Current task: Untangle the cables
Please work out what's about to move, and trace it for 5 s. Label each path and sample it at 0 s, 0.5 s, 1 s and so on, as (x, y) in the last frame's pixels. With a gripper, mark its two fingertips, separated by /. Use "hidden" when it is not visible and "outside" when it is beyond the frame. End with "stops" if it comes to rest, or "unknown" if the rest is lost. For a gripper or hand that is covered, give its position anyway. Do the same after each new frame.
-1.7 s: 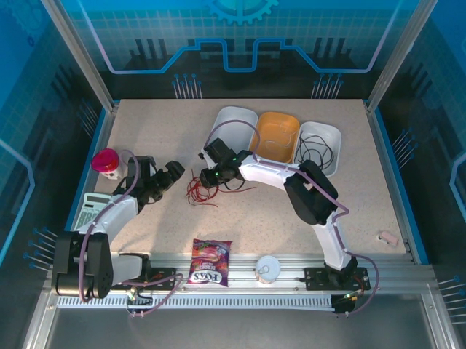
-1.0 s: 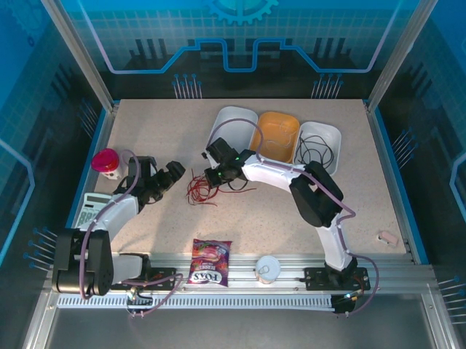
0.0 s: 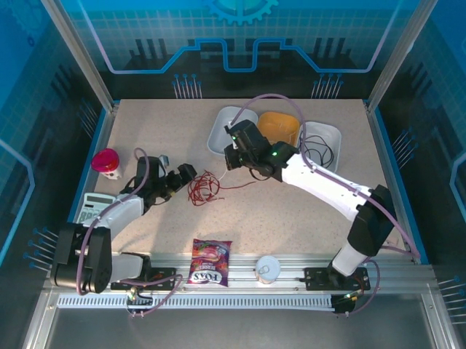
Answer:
white cable: (221, 172) (244, 155) (267, 138) (263, 131) (271, 130) (273, 133) (275, 135) stops
red cable: (203, 186) (208, 185) (212, 185) (216, 185) stops
red cable: (202, 189) (207, 188) (211, 187) (216, 188) stops
red cable: (218, 188) (222, 187) (226, 185) stops
red cable: (204, 191) (208, 193) (211, 194) (217, 194) stops
robot's left gripper: (179, 186)/(195, 173) (189, 194)/(206, 183) (199, 191)/(209, 186) (207, 191)/(219, 184) (197, 187)/(215, 176) (191, 187)/(211, 177) (190, 188)/(210, 178) (187, 188)/(208, 180) (186, 186)/(208, 179) (189, 184)/(205, 180) (204, 173)/(213, 172)
robot's right gripper: (230, 152)/(231, 152) (249, 141)/(250, 141) (273, 125)/(274, 125) (279, 94)/(279, 94) (286, 91)/(286, 91) (281, 108)/(281, 108) (273, 131)/(277, 131) (274, 131)/(284, 132) (270, 150)/(292, 150) (246, 180)/(272, 177) (240, 190)/(265, 189)

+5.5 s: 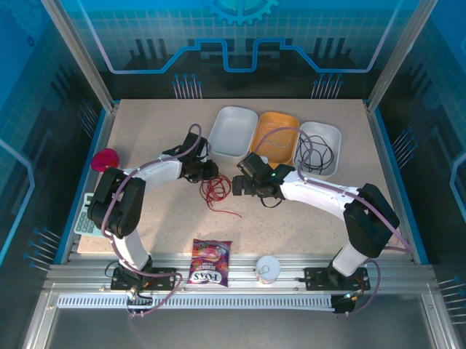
red cable: (216, 185) (214, 184) (213, 174) (212, 163) (213, 157) (216, 153) (219, 141) (213, 131) (218, 129) (235, 132) (234, 133)
red cable: (216, 188) (214, 188) (214, 183) (214, 178) (215, 174) (216, 169) (221, 175) (224, 181) stops
red cable: (229, 184) (227, 185) (226, 183) (224, 180) (224, 176) (225, 173) (228, 175) (231, 177) stops
red cable: (217, 194) (215, 196) (215, 193) (216, 189) (218, 185) (220, 182) (224, 185) (228, 188) (230, 189) (232, 190) (234, 190)
robot's left gripper: (211, 175)/(216, 174) (212, 176)/(212, 176) (210, 161)/(210, 161) (204, 148)/(204, 148) (207, 144)/(208, 144) (210, 144)/(210, 144) (205, 129)/(205, 129) (193, 114)/(193, 114) (210, 105)/(210, 105) (231, 113)/(231, 113) (232, 115)/(232, 115)
robot's right gripper: (240, 187)/(265, 187) (236, 194)/(252, 194) (235, 190)/(252, 191) (241, 189)/(257, 190) (219, 189)/(237, 183) (211, 180)/(224, 175) (229, 191)/(233, 190) (238, 197)/(240, 196) (241, 191)/(243, 190) (253, 183)/(264, 182) (268, 182)/(285, 181)

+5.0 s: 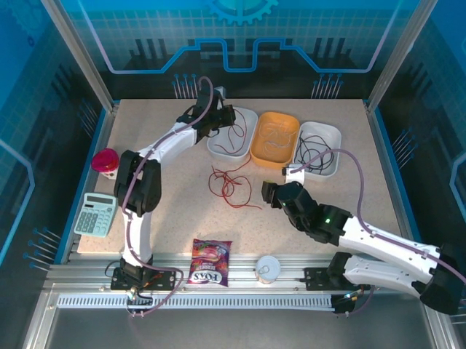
red cable: (227, 182) (227, 182) (227, 182) (227, 182) (227, 182) (227, 182) (227, 180) (225, 176) (226, 170) (227, 165) (224, 168)
red cable: (234, 190) (234, 190) (234, 190) (234, 190) (234, 190) (234, 190) (231, 189) (224, 189) (222, 188) (219, 188) (217, 189)
robot's left gripper: (232, 115)/(232, 115) (229, 122)/(236, 121) (213, 123)/(236, 120) (202, 168)/(225, 168) (205, 192)/(228, 192) (200, 196)/(223, 191) (195, 197)/(217, 190) (191, 198)/(212, 188) (188, 195)/(209, 185) (182, 197)/(202, 185) (181, 195)/(202, 184)
robot's right gripper: (268, 182)/(285, 181) (276, 181)/(299, 182) (275, 178)/(304, 179) (273, 179)/(301, 181) (255, 181)/(277, 180) (242, 181)/(255, 175) (238, 186)/(248, 181) (241, 181)/(242, 180) (238, 168)/(238, 168) (241, 155)/(241, 155) (236, 160)/(237, 159)

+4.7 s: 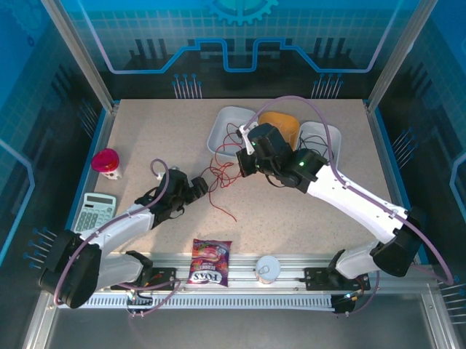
red cable: (228, 163) (220, 172) (213, 176) (209, 167) (213, 162) (212, 168) (206, 166) (220, 143) (229, 134) (232, 138) (232, 139)
red cable: (226, 174) (222, 180) (223, 185) stops
robot's left gripper: (182, 197)/(202, 185) (181, 194)/(202, 183) (178, 196)/(199, 184) (167, 194)/(187, 180) (148, 190)/(170, 177) (148, 191)/(171, 177) (149, 191)/(172, 178) (149, 191)/(171, 178) (151, 191)/(173, 178) stops
robot's right gripper: (241, 154)/(241, 154) (235, 172)/(235, 172) (224, 177)/(224, 177) (220, 164)/(220, 163) (226, 151)/(227, 151) (226, 171)/(227, 171) (214, 170)/(214, 170) (232, 133)/(232, 133) (238, 130)/(239, 130) (238, 129)/(246, 129) (240, 131)/(250, 130)

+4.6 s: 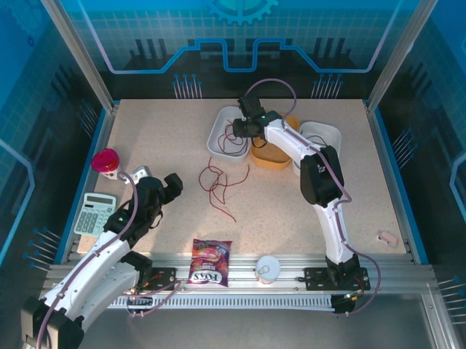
red cable: (226, 185) (226, 185) (226, 185) (226, 185) (226, 185) (226, 185) (227, 183) (230, 178) (234, 167) hidden (223, 146)
robot's left gripper: (151, 191)/(174, 178) (156, 193)/(178, 180) (164, 191)/(187, 179) (161, 193)/(182, 179) stops
robot's right gripper: (237, 130)/(246, 129) (241, 131)/(251, 130) (229, 169)/(247, 163) (217, 207)/(232, 198) (222, 202)/(229, 198) (219, 199)/(225, 196) (222, 197)/(222, 197) (223, 183)/(223, 183) (226, 171)/(226, 171) (219, 145)/(219, 145) (212, 141)/(212, 141)

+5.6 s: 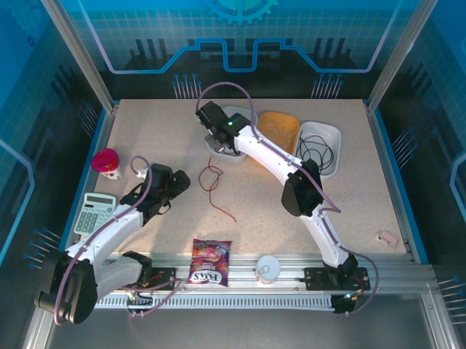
robot's left gripper: (162, 193)/(182, 179) (162, 193)/(182, 178) (161, 193)/(181, 178) (161, 193)/(181, 179) (161, 192)/(182, 179) (166, 188)/(188, 177) (190, 178)/(215, 177) (209, 185)/(223, 188) (214, 191)/(221, 193) (215, 187)/(222, 189) (215, 183)/(221, 185)
robot's right gripper: (222, 137)/(222, 136) (229, 139)/(230, 139) (228, 146)/(228, 146) (221, 150)/(228, 144) (217, 138)/(227, 131) (222, 141)/(242, 130) (253, 156)/(281, 150) (290, 176)/(318, 181) stops

